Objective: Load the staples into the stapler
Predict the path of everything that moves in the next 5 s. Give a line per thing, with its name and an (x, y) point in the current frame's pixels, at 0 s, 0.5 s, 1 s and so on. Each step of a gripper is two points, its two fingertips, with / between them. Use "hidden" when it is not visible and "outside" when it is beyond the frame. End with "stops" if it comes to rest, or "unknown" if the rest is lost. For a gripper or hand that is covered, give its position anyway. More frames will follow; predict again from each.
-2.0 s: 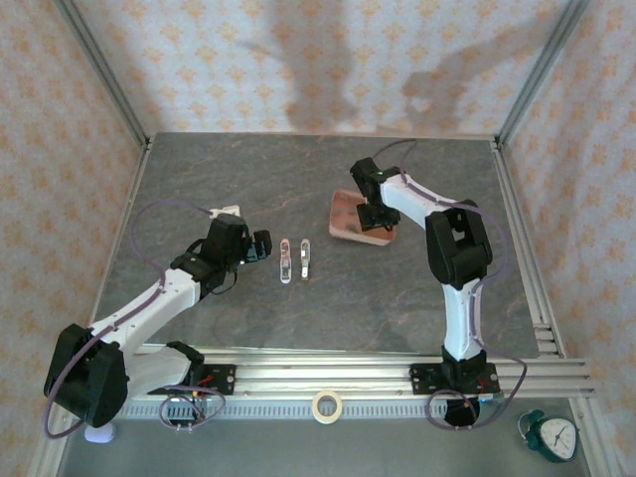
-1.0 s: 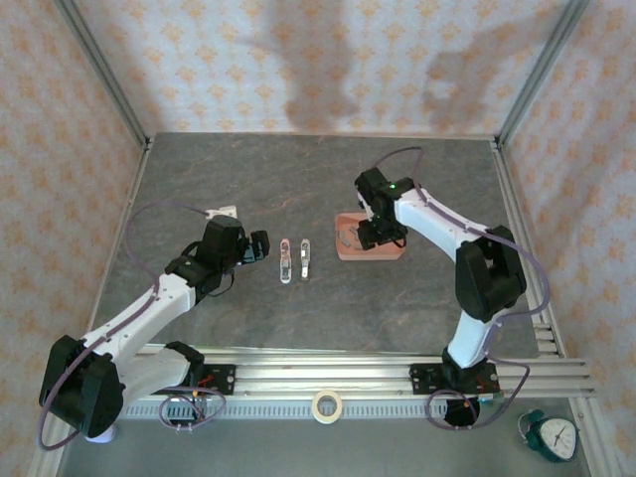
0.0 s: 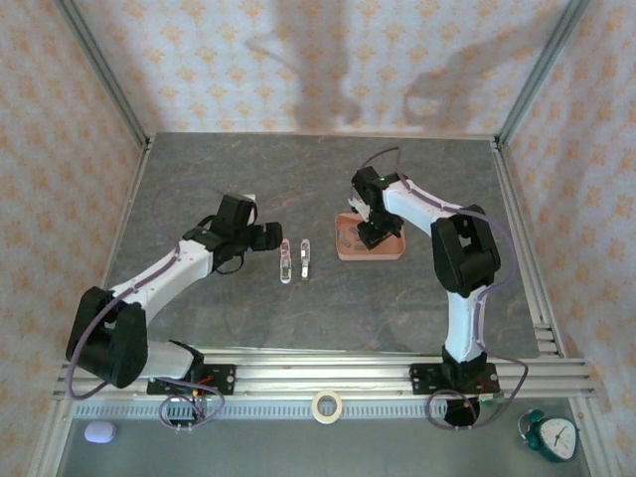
robot's left gripper: (246, 235)/(276, 233) (247, 235)/(277, 233) (246, 234)/(275, 233) (243, 227)/(273, 228) (243, 226)/(273, 230) (244, 227)/(274, 232) (242, 237)/(272, 241) (243, 240)/(272, 243) (245, 255)/(273, 253) (248, 267)/(274, 263) (250, 266)/(275, 262)
robot's right gripper: (373, 244)/(385, 236) (370, 242)/(382, 233) (375, 238)/(379, 235) (376, 232)/(380, 230) (383, 231)/(388, 230) (369, 268)/(374, 268) (370, 284)/(375, 284) (367, 287)/(377, 287) (366, 279)/(377, 279) (368, 284)/(377, 284) (368, 284)/(375, 284)

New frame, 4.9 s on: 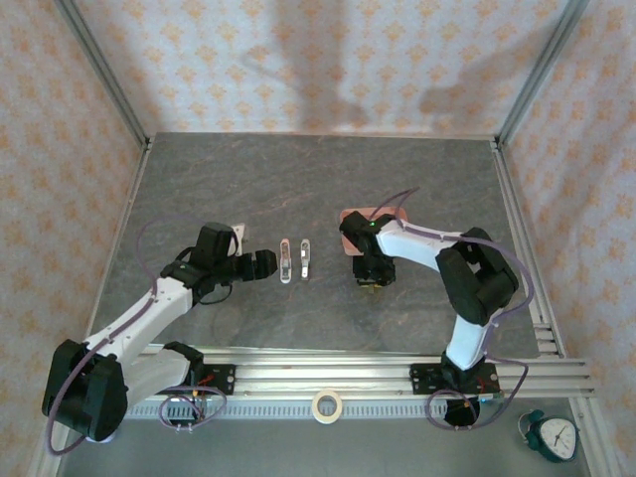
robot's left gripper: (249, 266)/(274, 262) (251, 266)/(276, 262) (253, 267)/(278, 259) (245, 270)/(269, 257) (241, 279)/(265, 265) stops
robot's right gripper: (369, 284)/(376, 284) (369, 284)/(374, 284) (351, 273)/(356, 274) (307, 261)/(313, 262) (302, 264)/(307, 264) stops

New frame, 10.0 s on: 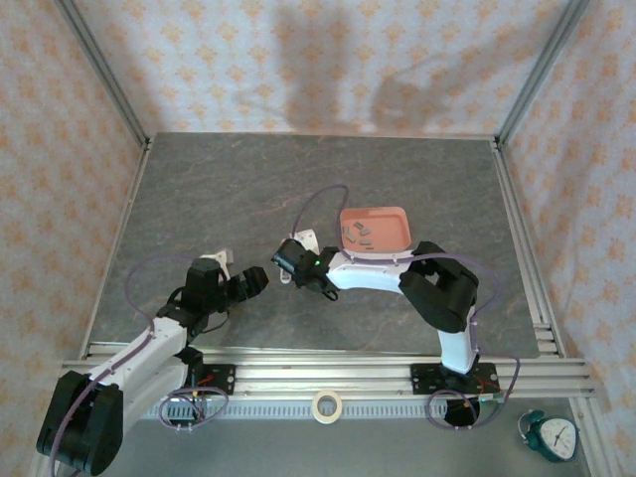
robot's left gripper: (244, 283)/(265, 274) (244, 283)/(265, 275) (246, 270)/(268, 262) (254, 254)/(275, 247) stops
robot's right gripper: (307, 267)/(313, 266) (309, 267)/(319, 264) (321, 241)/(332, 238) (376, 226)/(387, 226) (368, 228)/(378, 234) (369, 223)/(376, 230) (366, 227)/(373, 233) stops

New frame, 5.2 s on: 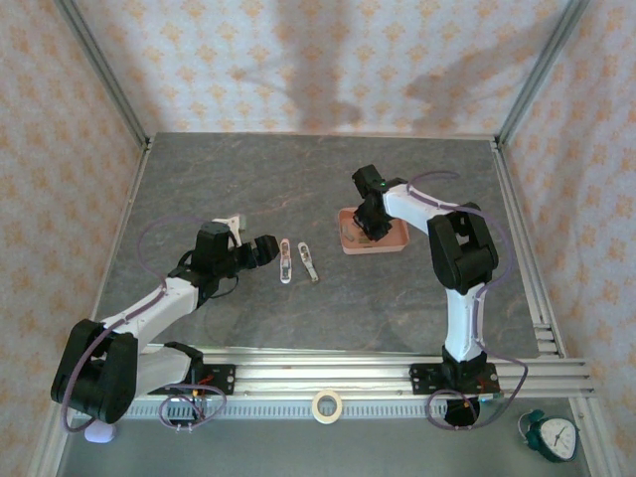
staple strip: (363, 232) (363, 232) (363, 232) (363, 232) (363, 232) (363, 232) (363, 232) (363, 232) hidden hidden (359, 296)
robot's left gripper: (254, 250)/(277, 243) (254, 249)/(277, 244) (254, 248)/(277, 243) (253, 247)/(276, 242) (253, 249)/(276, 244) (252, 249)/(275, 243) (252, 249)/(275, 243) (252, 250)/(275, 244) (251, 255)/(274, 249) (248, 266)/(272, 260) (248, 269)/(272, 263)
robot's right gripper: (365, 229)/(369, 234) (366, 231)/(368, 234) (368, 227)/(371, 229) (365, 220)/(373, 227) (361, 229)/(368, 237) (360, 227)/(365, 233) (363, 230)/(366, 233) (367, 221)/(370, 224) (361, 244)/(365, 246) (361, 287)/(366, 288) (360, 295)/(365, 295)

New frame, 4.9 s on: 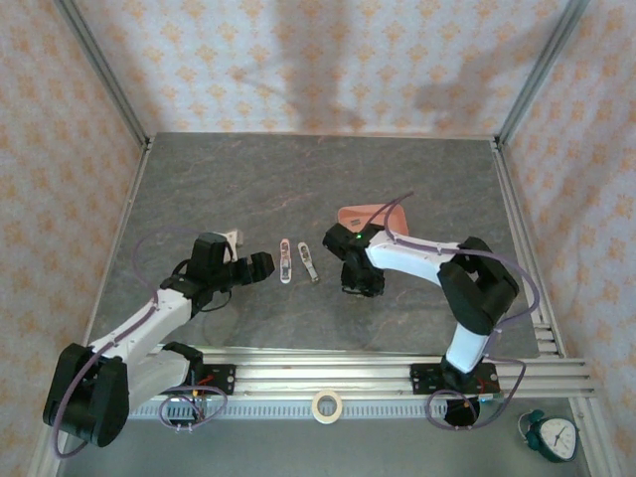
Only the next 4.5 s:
robot's left gripper: (248, 268)/(272, 262) (249, 270)/(272, 264) (249, 270)/(273, 264) (249, 271)/(273, 264) (249, 271)/(273, 264) (249, 271)/(273, 264) (249, 271)/(273, 264) (249, 274)/(272, 265) (239, 280)/(260, 265) (235, 278)/(255, 262)
robot's right gripper: (360, 293)/(364, 293) (358, 296)/(369, 297) (359, 286)/(369, 288) (359, 290)/(369, 294) (360, 290)/(369, 294) (360, 291)/(367, 294) (362, 292)/(367, 294) (353, 280)/(358, 281) (309, 265)/(314, 265) (291, 264)/(296, 264)

